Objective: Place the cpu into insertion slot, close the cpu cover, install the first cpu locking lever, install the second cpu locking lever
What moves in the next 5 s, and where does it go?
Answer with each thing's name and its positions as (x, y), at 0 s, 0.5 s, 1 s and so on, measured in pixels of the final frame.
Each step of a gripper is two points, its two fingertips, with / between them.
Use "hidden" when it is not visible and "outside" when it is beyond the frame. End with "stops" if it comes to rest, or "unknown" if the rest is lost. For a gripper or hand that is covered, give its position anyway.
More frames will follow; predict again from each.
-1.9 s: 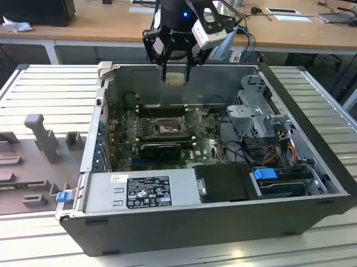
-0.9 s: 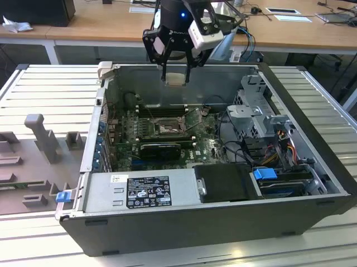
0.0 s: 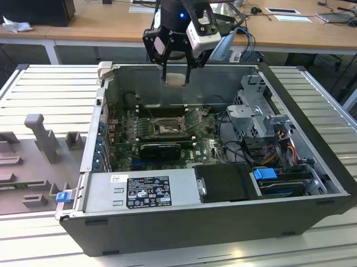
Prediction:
silver CPU chip: (175, 80) (175, 80) (176, 81) (176, 82) (176, 83) (176, 84) (176, 85) (176, 85) stops
gripper: (186, 82)/(166, 80) (186, 82)/(166, 80) (186, 82)/(167, 80) (186, 84)/(167, 82) (186, 85)/(167, 82) (187, 87)/(168, 82) (187, 88)/(168, 83) (187, 89)/(169, 84) (187, 90)/(169, 85) stops

